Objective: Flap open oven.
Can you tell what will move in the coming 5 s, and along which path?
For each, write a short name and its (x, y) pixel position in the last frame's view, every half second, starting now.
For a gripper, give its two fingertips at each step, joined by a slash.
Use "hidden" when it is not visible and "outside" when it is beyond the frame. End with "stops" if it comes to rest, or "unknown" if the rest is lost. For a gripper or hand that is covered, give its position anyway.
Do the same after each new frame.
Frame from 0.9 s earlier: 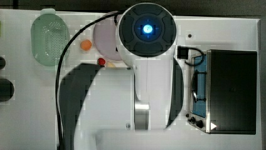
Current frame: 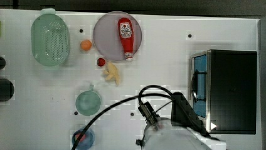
blue oven door with black handle: (200, 85) (200, 85) (200, 85) (200, 85) (200, 85) (200, 85) (199, 85) (192, 85) (183, 85) (179, 85) (177, 85)
robot gripper: (170, 131)/(185, 143) (178, 109)/(195, 124) (214, 95)/(229, 107) (215, 91)/(228, 103) (209, 88)/(219, 98) (200, 86)/(209, 94) (195, 86)/(200, 91) (184, 85)/(186, 89) (173, 84)/(174, 88) (167, 85)/(167, 88) (154, 76)/(154, 84)

